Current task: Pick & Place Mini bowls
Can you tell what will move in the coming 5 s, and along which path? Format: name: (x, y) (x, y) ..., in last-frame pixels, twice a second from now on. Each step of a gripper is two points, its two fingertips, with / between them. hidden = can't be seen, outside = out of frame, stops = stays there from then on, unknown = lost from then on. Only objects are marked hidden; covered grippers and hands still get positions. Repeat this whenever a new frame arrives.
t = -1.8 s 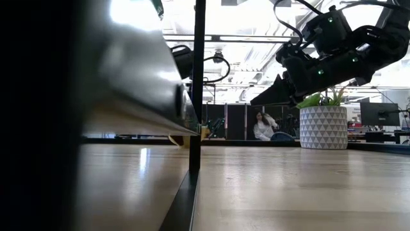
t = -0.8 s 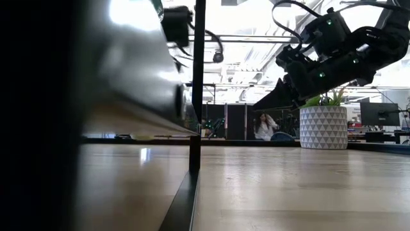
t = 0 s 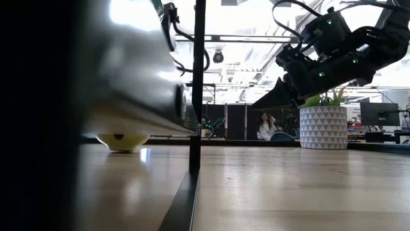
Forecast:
robot's left gripper: (120, 130)/(119, 130) (115, 109)/(112, 108) (117, 98)/(117, 97) (118, 112)/(118, 109) (121, 119)/(122, 115) (120, 127)/(120, 127) (119, 90)/(119, 90) (64, 18)/(64, 17) outside outside outside

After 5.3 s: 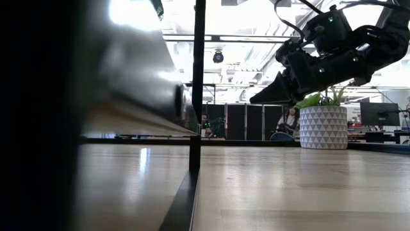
robot's left gripper: outside outside outside outside (114, 21)/(114, 21) (150, 57)/(150, 57) (151, 65)/(151, 65) (150, 69)/(150, 69) (150, 72)/(150, 72) (150, 73)/(150, 73) (151, 76)/(151, 76)
robot's right gripper: (250, 101)/(250, 101) (250, 101)/(250, 101) (250, 101)/(250, 101) (250, 101)/(250, 101) (251, 99)/(251, 99) (288, 96)/(288, 96) outside/(401, 98) outside outside outside (309, 65)/(309, 67)

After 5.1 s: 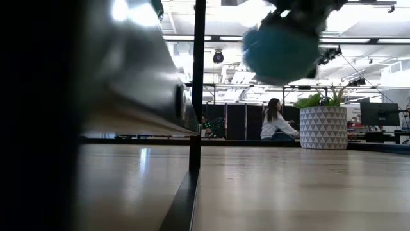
small teal bowl: (281, 55) (209, 107) (190, 125) (181, 133) (181, 137) stops
robot's left gripper: (151, 77)/(151, 77) (145, 79)/(145, 79) (143, 78)/(143, 78) (143, 77)/(143, 77) (142, 76)/(142, 76) (142, 77)/(142, 77) (149, 68)/(149, 68) (154, 59)/(154, 59) (168, 59)/(168, 59) (172, 67)/(172, 67) (169, 66)/(168, 62)
robot's right gripper: (284, 74)/(284, 76) (219, 106)/(220, 107) (196, 118)/(198, 119) (192, 124)/(195, 126) (192, 121)/(198, 124) (191, 91)/(196, 93) (239, 73)/(239, 74) (271, 71)/(270, 71) stops

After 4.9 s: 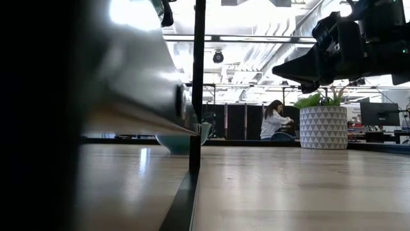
robot's left gripper: (170, 65)/(169, 61) (165, 70)/(161, 64) (173, 80)/(167, 75) (177, 109)/(172, 111) (174, 124)/(172, 127) (173, 125)/(172, 127) (174, 124)/(172, 127) (170, 114)/(170, 114) (149, 75)/(149, 75) (132, 13)/(131, 13) outside

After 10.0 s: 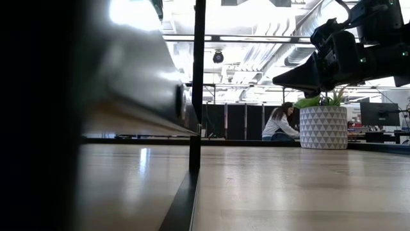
robot's left gripper: outside outside outside outside outside outside outside outside outside outside (159, 41)/(159, 41)

